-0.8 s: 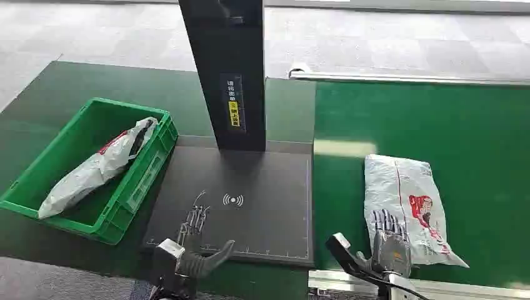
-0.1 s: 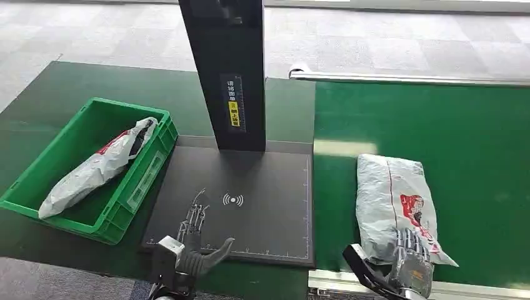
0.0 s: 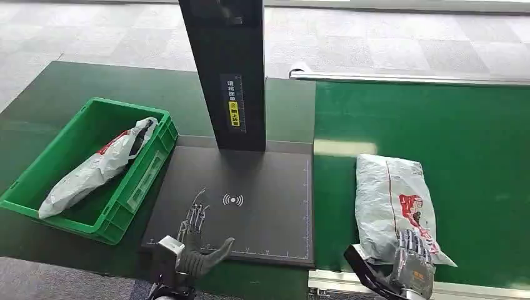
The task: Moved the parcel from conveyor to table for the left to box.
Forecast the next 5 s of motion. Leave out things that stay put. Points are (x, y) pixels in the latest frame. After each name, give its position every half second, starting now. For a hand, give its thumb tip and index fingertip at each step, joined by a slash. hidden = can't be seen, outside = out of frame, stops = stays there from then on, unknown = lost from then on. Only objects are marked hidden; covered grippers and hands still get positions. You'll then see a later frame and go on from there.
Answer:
white plastic parcel with red print: (396, 210) (389, 212) (385, 211) (392, 213) (353, 201) (280, 184) (231, 180) (224, 189) (225, 198) (226, 207) (231, 214)
left robot hand: (232, 239)/(205, 189) (232, 239)/(205, 189) (233, 238)/(205, 188) (232, 238)/(204, 188) (225, 232)/(195, 182) (218, 224)/(187, 176) (214, 223)/(183, 172) (211, 229)/(183, 173) (207, 236)/(181, 176) (204, 242)/(180, 180) (207, 250)/(191, 190)
right robot hand: (374, 263)/(399, 231) (378, 257)/(395, 243) (381, 253)/(393, 243) (399, 237)/(411, 221) (355, 205)/(361, 185) (282, 174)/(277, 155) (237, 165)/(227, 148) (242, 181)/(235, 157) (279, 204)/(278, 164) (316, 227)/(322, 171) (340, 241)/(352, 177)

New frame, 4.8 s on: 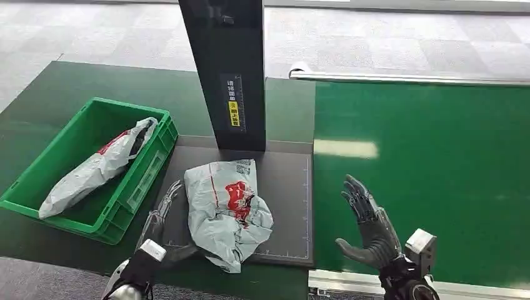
white plastic parcel with red print: (226, 212) (237, 217) (249, 222) (250, 227) (229, 223) (182, 209) (141, 164) (105, 117) (90, 119) (95, 130) (105, 139)
crumpled white plastic parcel: hidden hidden hidden hidden hidden hidden (527, 183) (526, 190) (523, 195) (521, 200) (519, 203)
left robot hand: (201, 246)/(180, 181) (216, 256)/(209, 203) (231, 265)/(238, 225) (229, 254)/(233, 236) (197, 232)/(205, 209) (135, 203)/(152, 177) (85, 159)/(104, 130) (72, 108)/(68, 87) (65, 111)/(54, 89) (74, 123)/(52, 91) (89, 133)/(51, 85)
right robot hand: (338, 241)/(348, 176) (343, 242)/(358, 179) (348, 242)/(367, 182) (346, 240)/(367, 180) (345, 237)/(368, 178) (344, 241)/(366, 184) (347, 241)/(369, 185) stops

